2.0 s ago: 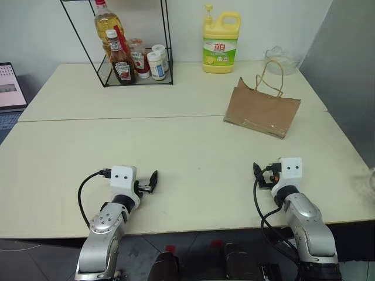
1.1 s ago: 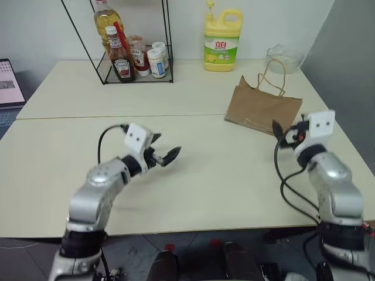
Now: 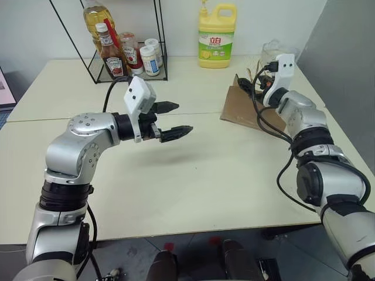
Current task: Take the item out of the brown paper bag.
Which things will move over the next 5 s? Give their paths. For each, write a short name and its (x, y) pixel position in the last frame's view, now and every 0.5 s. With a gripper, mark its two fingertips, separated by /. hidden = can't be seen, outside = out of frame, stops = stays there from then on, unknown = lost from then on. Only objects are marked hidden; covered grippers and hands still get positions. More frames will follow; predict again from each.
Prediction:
brown paper bag: (258, 105) (257, 107) (254, 105) (214, 113) (171, 128) (171, 137) (177, 122) (178, 124) (181, 124) (186, 124) (183, 138)
left gripper: (193, 128)/(179, 105) (193, 128)/(179, 107) (189, 129)/(175, 109) (180, 144)/(160, 129) (167, 154)/(140, 146) (165, 163)/(138, 156) (166, 157)/(139, 149) (166, 155)/(140, 147) (162, 124)/(136, 115) (158, 76)/(131, 66) (165, 109)/(149, 90)
right gripper: (238, 79)/(263, 73) (255, 79)/(258, 77) (248, 75)/(250, 73) (204, 82)/(206, 80) (155, 98)/(156, 96) (154, 110)/(155, 108) (158, 97)/(159, 95) (165, 109)/(169, 96) (189, 118)/(200, 101) (221, 133)/(241, 119) (228, 139)/(249, 126)

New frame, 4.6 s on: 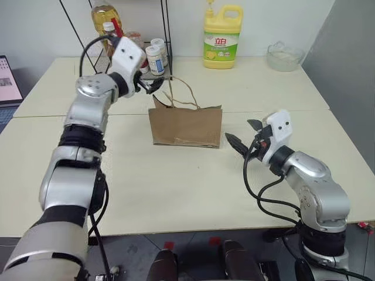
brown paper bag: (186, 124) (183, 142) (179, 160) (179, 164) (179, 164) (179, 164) (179, 164) (179, 163) (180, 161) (182, 149) (183, 148)
left gripper: (165, 78)/(142, 66) (165, 116)/(151, 96) (165, 155)/(159, 127) (162, 182)/(164, 153) (161, 209)/(173, 180) (157, 208)/(171, 179) (159, 209)/(173, 180) (168, 197)/(178, 178) (182, 177)/(183, 174) (191, 155)/(191, 153) (192, 149)/(192, 147)
right gripper: (225, 133)/(247, 121) (229, 140)/(250, 127) (234, 147)/(254, 134) (230, 164)/(247, 147) (230, 179)/(244, 159) (231, 180)/(245, 160) (230, 180)/(244, 160) (233, 182)/(246, 161) (237, 185)/(250, 163) (223, 195)/(224, 170) (201, 188)/(199, 166)

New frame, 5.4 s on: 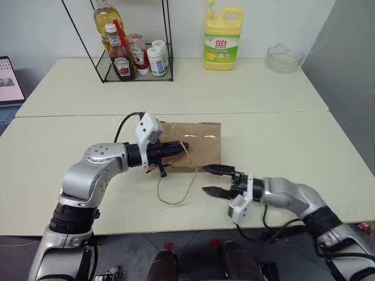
orange drink bottle: hidden hidden hidden hidden (185, 145) (183, 145) (183, 145) (183, 145) (184, 145) (185, 147) (192, 140)
left gripper: (189, 146)/(189, 144) (189, 145)/(189, 142) (190, 145)/(190, 142) (187, 115)/(186, 113) (187, 90)/(186, 87) (186, 94)/(185, 91) (183, 95)/(183, 93) (183, 95)/(182, 93) (184, 97)/(183, 94) (186, 99)/(185, 97) (186, 101)/(185, 98)
right gripper: (202, 188)/(202, 167) (185, 193)/(182, 172) (183, 184)/(183, 181) (187, 185)/(187, 183) (195, 191)/(193, 184) (221, 200)/(222, 170) (179, 148)/(178, 145) (161, 148)/(161, 145) (175, 151)/(175, 142) (187, 155)/(186, 138) (198, 152)/(198, 129)

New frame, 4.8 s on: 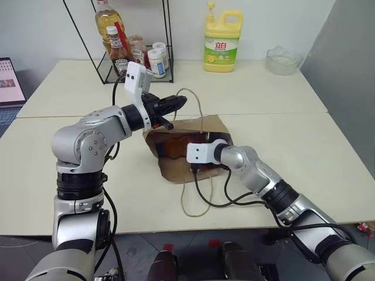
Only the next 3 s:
brown paper bag: (190, 149) (189, 146) (188, 143) (187, 140) (187, 136) (185, 128) (181, 124)
orange drink bottle: (186, 147) (200, 130) (215, 113) (241, 119) (277, 140) stops
left gripper: (187, 100)/(186, 98) (184, 101)/(183, 99) (181, 102)/(180, 100) (180, 102)/(179, 100) (180, 102)/(180, 100) (170, 94)/(161, 90) (148, 96)/(126, 93)
right gripper: (192, 157)/(191, 136) (206, 144)/(210, 118) (220, 132)/(228, 100) (244, 136)/(255, 108) (274, 150)/(288, 132) (252, 139)/(271, 119) (240, 138)/(260, 120)

